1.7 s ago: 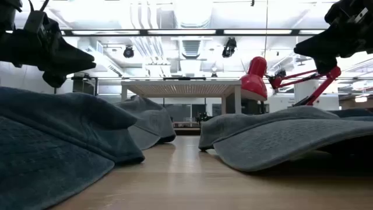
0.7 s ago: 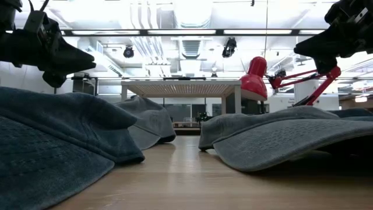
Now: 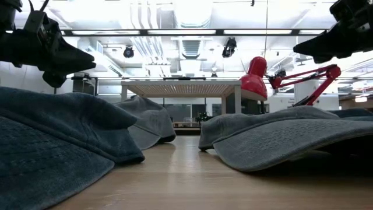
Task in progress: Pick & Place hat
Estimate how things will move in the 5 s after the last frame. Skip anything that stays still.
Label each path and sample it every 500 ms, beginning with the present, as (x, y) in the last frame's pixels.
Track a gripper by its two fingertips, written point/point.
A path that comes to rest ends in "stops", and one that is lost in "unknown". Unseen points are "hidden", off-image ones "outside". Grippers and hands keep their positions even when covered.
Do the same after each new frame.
dark blue baseball cap: (347, 127) (347, 127) (347, 127) (347, 127) (347, 127) (347, 127) (347, 127) (347, 127) (345, 126) (343, 125) (307, 70)
robot's right gripper: (296, 49)/(294, 50) (295, 38)/(294, 41) (293, 27)/(291, 31) (294, 23)/(293, 28) (347, 58)/(349, 59) (352, 66)/(355, 67) (346, 75)/(361, 76) (334, 107)/(359, 108) (318, 128)/(344, 130) (326, 133)/(332, 134) (309, 73)/(309, 73)

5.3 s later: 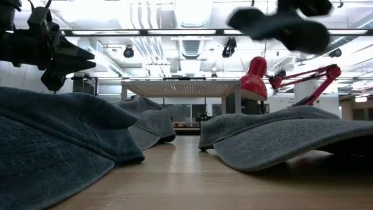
dark blue baseball cap: (281, 29) (230, 39) (212, 56) (212, 68) (211, 69) (211, 71) stops
robot's right gripper: (272, 25)/(272, 25) (227, 30)/(227, 30) (218, 58)/(218, 58) (216, 67)/(216, 67) (215, 68)/(215, 68) (213, 67)/(216, 68) (213, 60)/(217, 62) (200, 49)/(203, 51) (184, 63)/(186, 64) (182, 67)/(183, 68) (188, 76)/(190, 77)

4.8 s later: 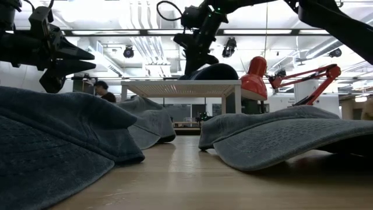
robot's right gripper: (186, 74)/(187, 75) (191, 77)/(193, 78) (195, 77)/(197, 78) (200, 78)/(202, 78) (204, 76)/(206, 77) (210, 52)/(211, 53) (248, 1)/(250, 3) outside outside outside outside

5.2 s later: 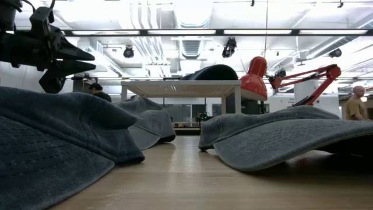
dark blue baseball cap: hidden hidden (371, 38) (318, 14) (251, 6) (212, 21) (214, 43) (208, 54) (209, 57) (212, 60) (209, 64)
robot's right gripper: outside outside outside outside outside (216, 18)/(216, 18) (217, 38)/(217, 38) (211, 50)/(211, 51) (211, 54)/(211, 54) (211, 54)/(214, 56) (208, 50)/(214, 53)

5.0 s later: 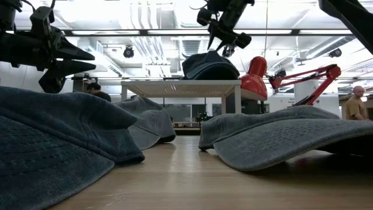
robot's left gripper: (93, 66)/(93, 59) (93, 66)/(93, 59) (93, 66)/(93, 58) (93, 28)/(91, 20) outside outside outside outside outside outside outside/(45, 10)
robot's right gripper: (208, 50)/(214, 53) (214, 26)/(218, 29) outside outside outside (290, 11)/(290, 12) (287, 8)/(287, 8) (290, 7)/(290, 7) (291, 10)/(290, 10) stops

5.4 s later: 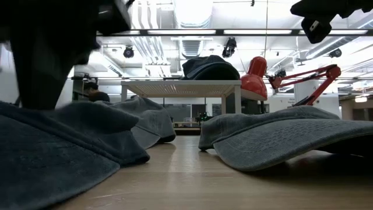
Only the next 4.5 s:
dark blue baseball cap: (61, 149) (55, 154) (60, 106) (94, 47) (140, 4) (193, 8) (206, 13) (207, 25) (211, 39) (212, 45)
robot's left gripper: outside/(52, 107) outside/(10, 147) (11, 67)/(12, 67) outside outside outside outside (202, 16)/(202, 16) (206, 27)/(206, 27) (206, 34)/(206, 34)
robot's right gripper: (292, 10)/(292, 11) (292, 10)/(292, 11) (292, 10)/(292, 11) (292, 10)/(292, 11) (292, 10)/(292, 11) (292, 11)/(292, 11) (292, 12)/(292, 12) (292, 15)/(292, 15) (292, 21)/(291, 21) (292, 21)/(291, 21)

